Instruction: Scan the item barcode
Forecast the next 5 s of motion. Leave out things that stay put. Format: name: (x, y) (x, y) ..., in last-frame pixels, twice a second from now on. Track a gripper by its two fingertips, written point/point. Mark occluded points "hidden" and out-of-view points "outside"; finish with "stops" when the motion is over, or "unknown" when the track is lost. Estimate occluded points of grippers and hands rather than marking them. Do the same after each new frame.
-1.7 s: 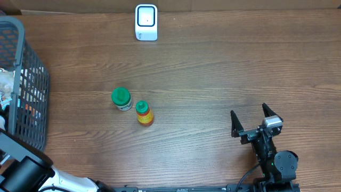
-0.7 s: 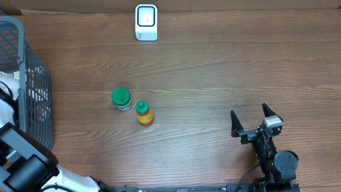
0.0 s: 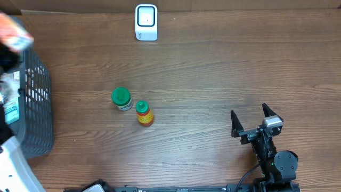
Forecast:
small orange tissue pack: (13, 32) (130, 54) (177, 79) (176, 89) stops
teal packet: (7, 113) (7, 113) (7, 113) (7, 113) (7, 113) (7, 113) (7, 113) (7, 113) (7, 112) (4, 103) (5, 48)
robot's left gripper: outside (150, 43)/(150, 43) (174, 72)/(181, 71) (146, 54)/(159, 51) outside outside outside/(9, 100) (3, 118)/(18, 105) (11, 112)/(11, 111) (1, 102)/(1, 102) outside

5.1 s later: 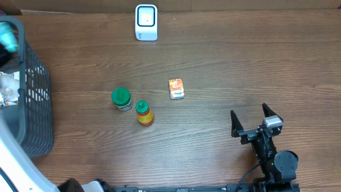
teal packet: (6, 36) (163, 85) (174, 83) stops
beige and brown pouch with clear window: (15, 89) (15, 89) (15, 89) (15, 89) (15, 89) (15, 89) (15, 89) (15, 89) (15, 94) (16, 100) (16, 101)
robot's left gripper: (6, 39)/(6, 39) (143, 42)/(143, 42) (135, 35)/(151, 36) outside/(1, 35) outside/(2, 64) (3, 80)/(18, 67) (15, 83)/(30, 72) (20, 81)/(24, 79) (22, 86)/(25, 84) outside outside/(5, 73)

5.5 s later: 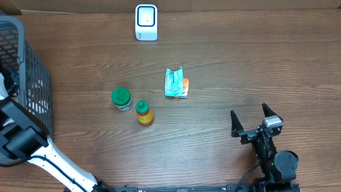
small orange tissue pack: (182, 88) (182, 88) (182, 88) (182, 88) (182, 88) (178, 87) (171, 86) (166, 85) (165, 85) stops
teal packet: (174, 83) (174, 83) (174, 83) (174, 83) (174, 83) (169, 82) (162, 80) (157, 78) stops
beige and brown pouch with clear window: (16, 101) (15, 102) (2, 78) (75, 74) (147, 71) (178, 74) (183, 82) (185, 87) stops
robot's left gripper: (6, 101)/(21, 83) (17, 98)/(18, 98) outside (41, 28)/(41, 28) (162, 42)/(162, 42) (206, 76)/(206, 76) (204, 88)/(204, 88) (186, 90)/(194, 91) (186, 61)/(212, 65) (111, 31)/(145, 28) (83, 27)/(114, 22)
robot's right gripper: (233, 112)/(261, 104) (233, 112)/(261, 104) (233, 112)/(261, 104) (233, 112)/(261, 104) (233, 112)/(261, 104) (233, 112)/(261, 104) (233, 112)/(261, 104) (233, 112)/(261, 104) (233, 112)/(261, 104) (234, 111)/(262, 104) (228, 114)/(253, 103)

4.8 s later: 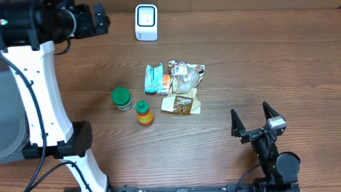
beige and brown pouch with clear window: (183, 88) (183, 88) (183, 88) (183, 88) (183, 88) (183, 89) (184, 91) (184, 90) (188, 84) (191, 78) (188, 73)
robot's left gripper: (82, 28)/(113, 21) (87, 28)/(119, 24) (102, 34)/(132, 32) (155, 38)/(164, 40) (177, 61)/(178, 61) (179, 70)/(179, 70) (175, 73)/(175, 73) (175, 73)/(175, 73) (175, 72)/(175, 72) (169, 64)/(169, 64) (108, 17)/(109, 17)
robot's right gripper: (234, 110)/(262, 103) (225, 104)/(248, 92) (206, 74)/(221, 75) (201, 81)/(210, 86) (203, 83)/(212, 89) (204, 84)/(213, 90) (200, 89)/(214, 97) (182, 90)/(195, 96) (185, 96)/(187, 97) (191, 90)/(191, 90) (197, 73)/(197, 73)

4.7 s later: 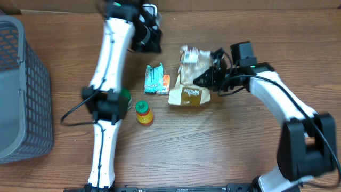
beige and brown pouch with clear window: (192, 76) (186, 70) (180, 64) (175, 58) hidden (157, 9) (158, 15) (159, 13) (174, 12) (227, 28) (246, 55)
robot's left gripper: (157, 46)/(157, 46) (76, 15)/(76, 15) (39, 61)/(40, 60) (21, 71)/(51, 56) stops
robot's right gripper: (195, 80)/(195, 81) (195, 77)/(195, 77) (188, 80)/(188, 80) (180, 73)/(180, 73) outside (162, 10)/(162, 10) (167, 17)/(167, 17) (168, 16)/(168, 16) (177, 9)/(177, 9) (244, 30)/(244, 30) (270, 67)/(271, 68)

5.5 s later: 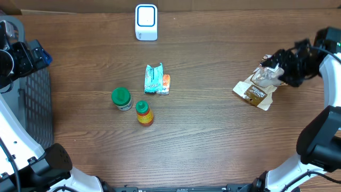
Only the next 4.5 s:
small orange tissue pack: (164, 84) (164, 84) (164, 84) (164, 84) (166, 88) (184, 85) (171, 64) (166, 50) (169, 44) (170, 39)
robot's right gripper: (263, 64)/(276, 76) (205, 64)/(216, 68) (170, 85)/(178, 88) (166, 87)/(172, 89) (170, 92)/(170, 92) (192, 92)/(193, 92) (176, 74)/(176, 74) (171, 58)/(171, 58) (176, 52)/(176, 52) (176, 43)/(176, 43)

